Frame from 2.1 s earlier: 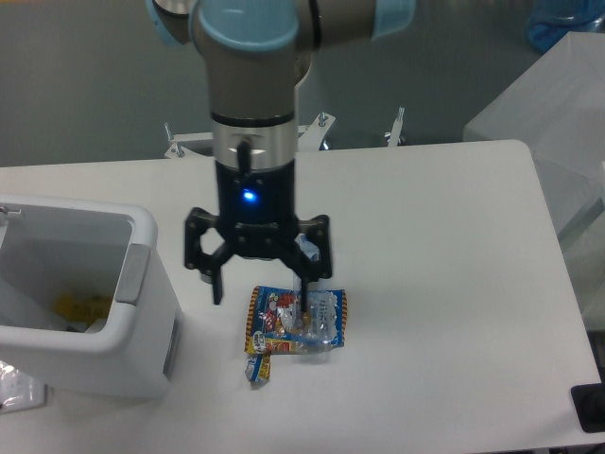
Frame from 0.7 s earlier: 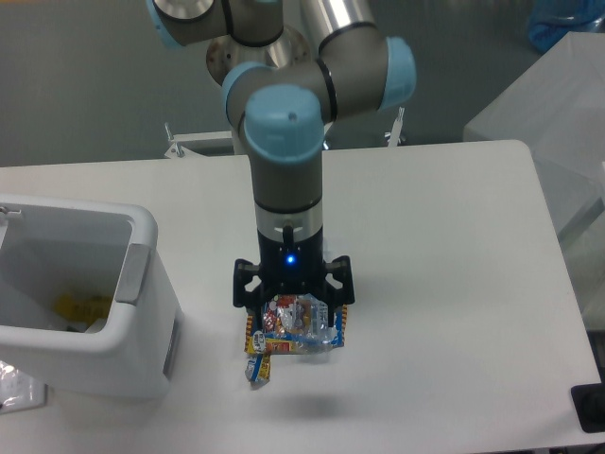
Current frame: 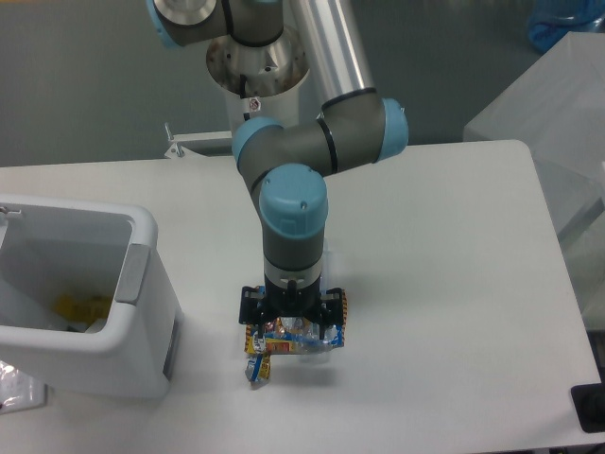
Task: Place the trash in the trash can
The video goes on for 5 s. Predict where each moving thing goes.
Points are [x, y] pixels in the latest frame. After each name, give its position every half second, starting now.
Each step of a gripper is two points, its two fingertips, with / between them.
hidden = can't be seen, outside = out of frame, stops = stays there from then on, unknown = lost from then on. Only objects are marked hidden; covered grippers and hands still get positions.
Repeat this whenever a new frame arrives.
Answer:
clear plastic bottle: [314, 301] [314, 301] [314, 301] [314, 301] [314, 301] [314, 301] [317, 309] [322, 325] [324, 336] [303, 314] [269, 290]
gripper: [320, 337]/[263, 336] [319, 331]/[266, 327] [332, 330]/[280, 327] [337, 335]/[286, 333] [336, 337]/[286, 334] [337, 334]/[294, 333] [333, 335]/[297, 334] [339, 339]/[300, 338] [351, 382]/[304, 380] [358, 376]/[301, 371] [297, 331]/[225, 320]

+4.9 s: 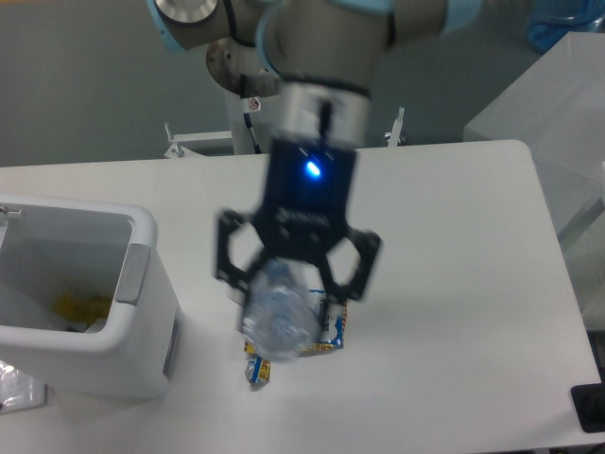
clear plastic bottle: [285, 294] [140, 259] [65, 251] [47, 265] [35, 277] [38, 288] [35, 294] [38, 283] [49, 295] [51, 284] [52, 276]
gripper: [318, 340]/[248, 330] [146, 286]/[71, 265] [63, 286]/outside [33, 308]/outside [34, 332]/outside [36, 338]/outside [40, 335]/outside [52, 302]/outside [55, 301]/[2, 274] [56, 299]/outside [130, 287]/[53, 259]

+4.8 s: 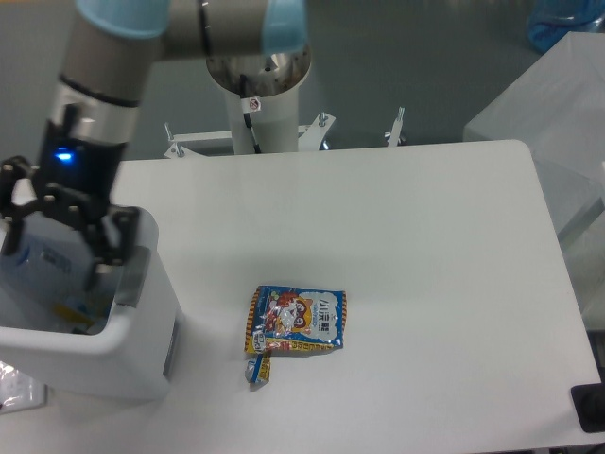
colorful snack wrapper: [295, 323] [295, 323] [295, 323] [295, 323] [295, 323] [295, 323] [295, 323] [295, 323] [296, 323] [298, 322] [304, 314]
gripper: [68, 282]/outside [262, 294]/[186, 280] [330, 312]/[266, 305] [325, 327]/[270, 318] [308, 340]/[257, 330] [294, 344]/[244, 331] [281, 344]/[233, 330] [287, 349]/[240, 333] [290, 357]/[245, 336] [289, 357]/[245, 334] [281, 354]/[252, 340]

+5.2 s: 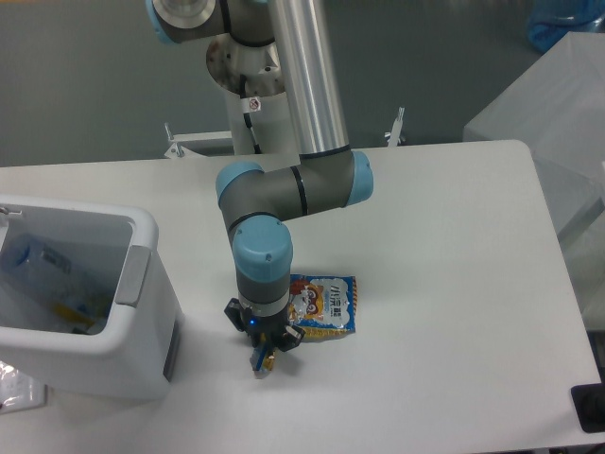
colorful snack wrapper: [307, 310] [315, 311] [322, 309] [322, 301] [300, 297] [247, 267] [151, 230] [55, 224] [37, 244] [52, 264] [65, 275]
gripper: [276, 353]/[256, 343] [271, 347]/[259, 342] [269, 340]/[269, 340] [284, 338]/[284, 338] [278, 342]/[278, 342] [240, 302]/[240, 302] [115, 252]/[112, 252] outside outside outside [32, 294]/[15, 291]

